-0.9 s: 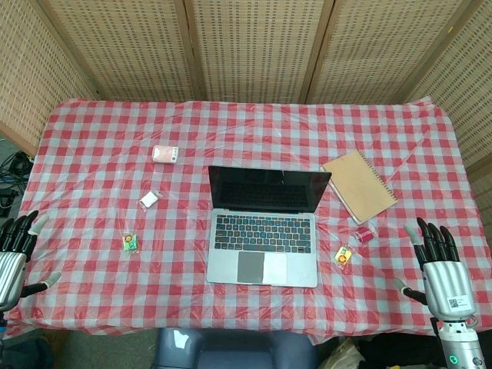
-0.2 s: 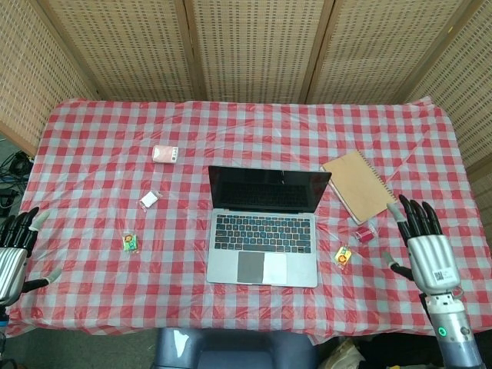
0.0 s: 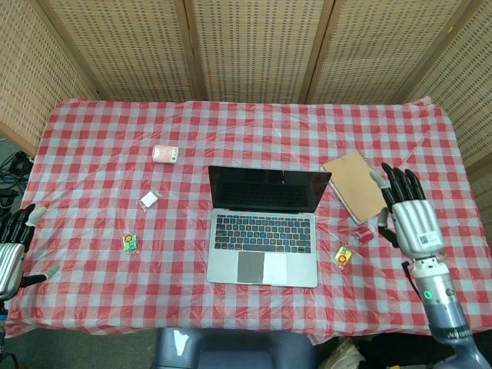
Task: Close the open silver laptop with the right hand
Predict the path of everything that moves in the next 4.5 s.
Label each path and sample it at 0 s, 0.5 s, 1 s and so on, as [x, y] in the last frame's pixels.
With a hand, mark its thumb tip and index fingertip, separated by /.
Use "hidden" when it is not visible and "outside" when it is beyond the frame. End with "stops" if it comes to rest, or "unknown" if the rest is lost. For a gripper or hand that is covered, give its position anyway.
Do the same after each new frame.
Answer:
silver laptop: [265, 226] [265, 226] [265, 228] [263, 234] [263, 242] [262, 247] stops
right robot hand: [384, 209]/[371, 173] [332, 196]/[318, 167] [297, 189]/[284, 169] [291, 197]/[279, 183] [290, 214]/[277, 204] [287, 242]/[273, 236] [283, 265]/[270, 259] [285, 264]/[269, 251] [305, 238]/[283, 206] [373, 251]/[372, 198]

